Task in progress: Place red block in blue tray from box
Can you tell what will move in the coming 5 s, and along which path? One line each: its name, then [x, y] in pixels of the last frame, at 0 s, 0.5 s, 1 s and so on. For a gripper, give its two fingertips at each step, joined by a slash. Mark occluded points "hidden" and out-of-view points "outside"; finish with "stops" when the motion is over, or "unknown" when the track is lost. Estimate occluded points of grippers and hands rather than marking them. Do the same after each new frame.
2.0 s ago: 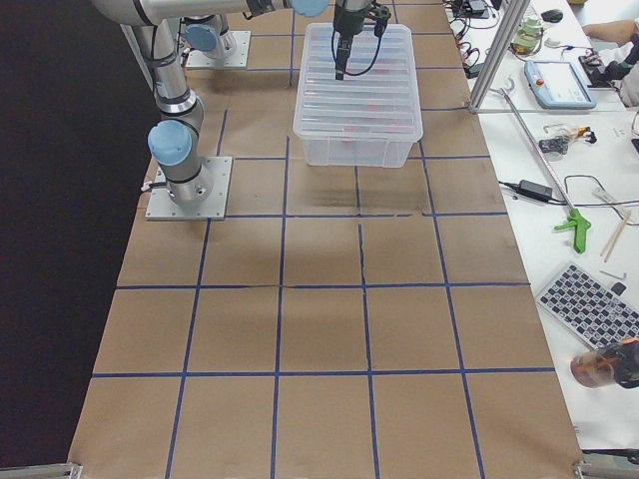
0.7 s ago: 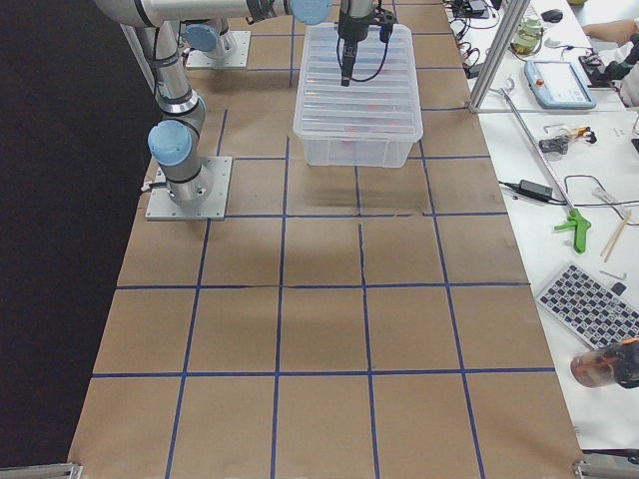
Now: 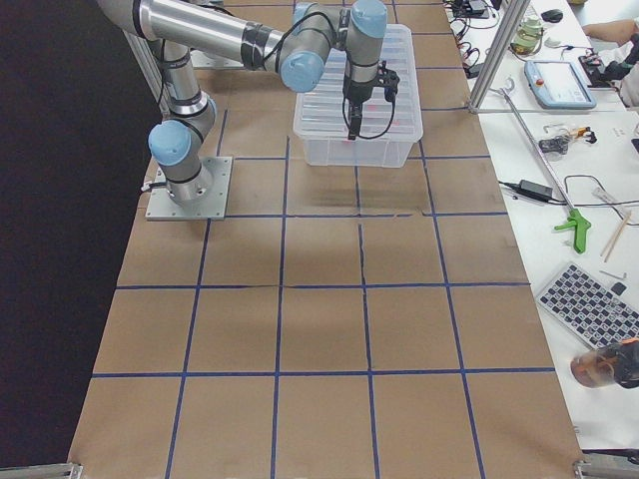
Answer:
clear plastic box lid: [357, 78] [357, 78] [357, 78] [357, 79] [357, 81] [357, 86] [357, 90] [357, 96] [357, 102] [357, 108] [357, 111]
robot's right gripper: [351, 116]/[351, 138] [349, 125]/[347, 147] [345, 128]/[343, 151] [343, 131]/[343, 153] [341, 136]/[341, 157] [343, 142]/[345, 162] [342, 149]/[344, 170] [341, 158]/[343, 179] [341, 165]/[343, 186] [340, 174]/[342, 195] [341, 179]/[343, 201]

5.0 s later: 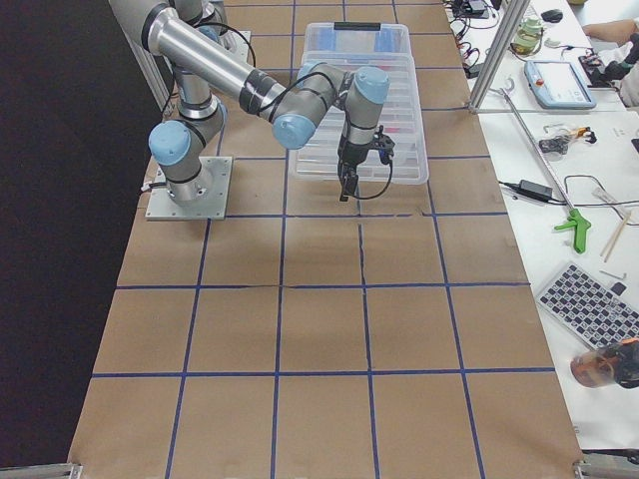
robot's left gripper: outside outside outside outside [363, 4]/[339, 4] [366, 28]/[344, 28] [363, 50]/[341, 50] [361, 66]/[340, 67] [358, 73]/[343, 73] [357, 68]/[349, 68] [361, 41]/[352, 40]
robot's right gripper: [341, 179]/[344, 201] [342, 188]/[344, 210] [344, 192]/[346, 215] [345, 187]/[346, 209] [343, 162]/[340, 182] [342, 110]/[335, 130] [339, 72]/[330, 91] [339, 59]/[331, 79] stops

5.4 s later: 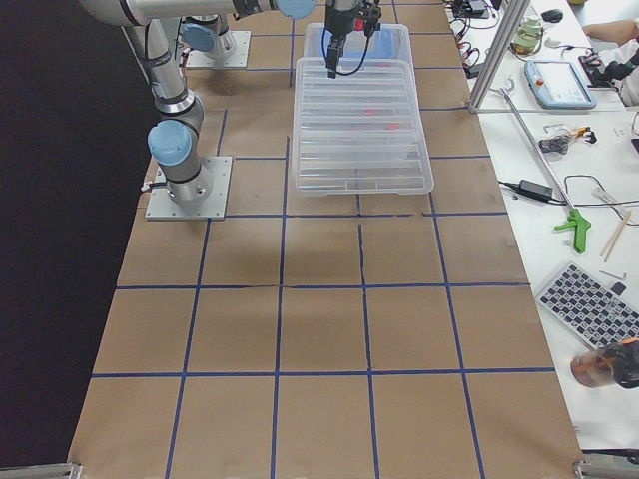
robot's left gripper: [362, 20]/[353, 20] [364, 2]/[356, 2] [361, 11]/[353, 10] [356, 33]/[349, 33] [356, 38]/[348, 37] [364, 23]/[344, 22] outside outside outside outside outside
robot's right gripper: [339, 57]/[332, 77] [341, 67]/[337, 88] [345, 113]/[344, 137] [340, 171]/[340, 196] [325, 199]/[322, 224] [316, 204]/[311, 229] [314, 202]/[308, 227] [317, 199]/[310, 223] [320, 195]/[312, 220] [320, 193]/[312, 218] [320, 189]/[310, 214]

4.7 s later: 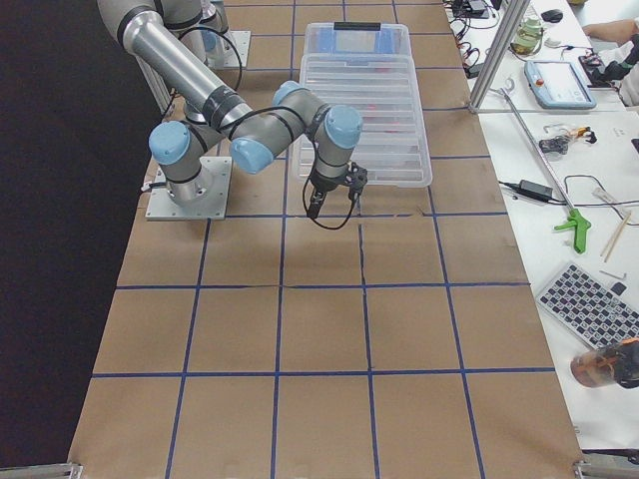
clear plastic box lid: [361, 114] [361, 112] [361, 107] [361, 103] [361, 98] [360, 93] [360, 89] [360, 84] [360, 80] stops
robot's right gripper: [320, 191]/[311, 216] [320, 188]/[310, 212] [322, 182]/[312, 206] [324, 176]/[314, 200] [325, 169]/[316, 193] [328, 161]/[319, 185] [329, 155]/[321, 179] [329, 150]/[322, 174] [329, 145]/[323, 168] [330, 142]/[323, 165] [334, 139]/[327, 163]

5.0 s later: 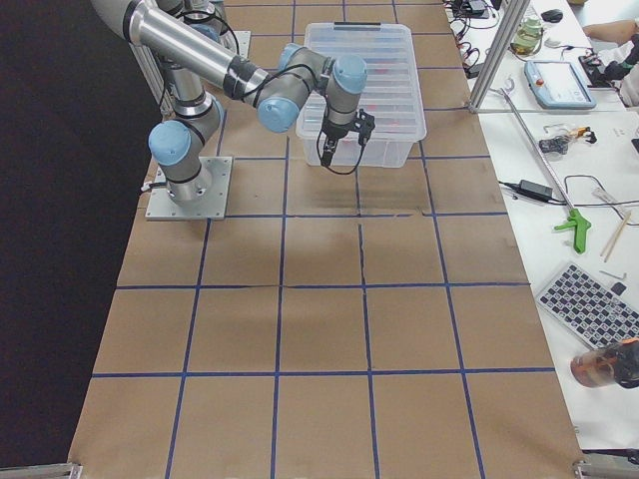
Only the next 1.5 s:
robot's right gripper: [335, 139]/[329, 162] [349, 111]/[345, 135] [349, 72]/[346, 94] [343, 61]/[341, 80]

